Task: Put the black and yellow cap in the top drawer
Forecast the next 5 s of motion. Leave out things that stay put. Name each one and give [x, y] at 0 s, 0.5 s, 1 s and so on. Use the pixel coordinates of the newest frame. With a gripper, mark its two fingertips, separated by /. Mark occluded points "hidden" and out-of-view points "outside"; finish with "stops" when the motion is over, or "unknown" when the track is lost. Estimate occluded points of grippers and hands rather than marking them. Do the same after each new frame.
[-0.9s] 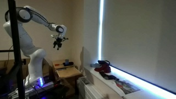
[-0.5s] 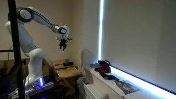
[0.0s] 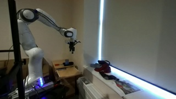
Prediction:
gripper: [73, 53]/[70, 51] [78, 55]/[76, 53] [86, 59]/[85, 56] [88, 58]/[87, 56] [94, 61]/[95, 58] [96, 61]/[97, 58] [97, 65]/[98, 61] [98, 65]/[98, 61] [101, 64]/[101, 60] [101, 63]/[102, 61] [102, 59]/[102, 58]

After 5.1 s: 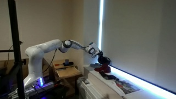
black and yellow cap: [104, 61] [103, 54] [97, 53] [89, 57] [78, 59] [75, 62] [74, 63] [71, 65] [70, 66] [69, 66] [65, 69]
gripper: [103, 58]/[103, 57] [104, 50]/[104, 50] [99, 48]/[99, 48] [91, 54]/[91, 53] [80, 56]/[80, 56] [77, 58]/[77, 58] [74, 59]/[74, 59] [71, 61]/[70, 61] [71, 62]/[71, 62] [68, 63]/[68, 63] [63, 67]/[63, 67]

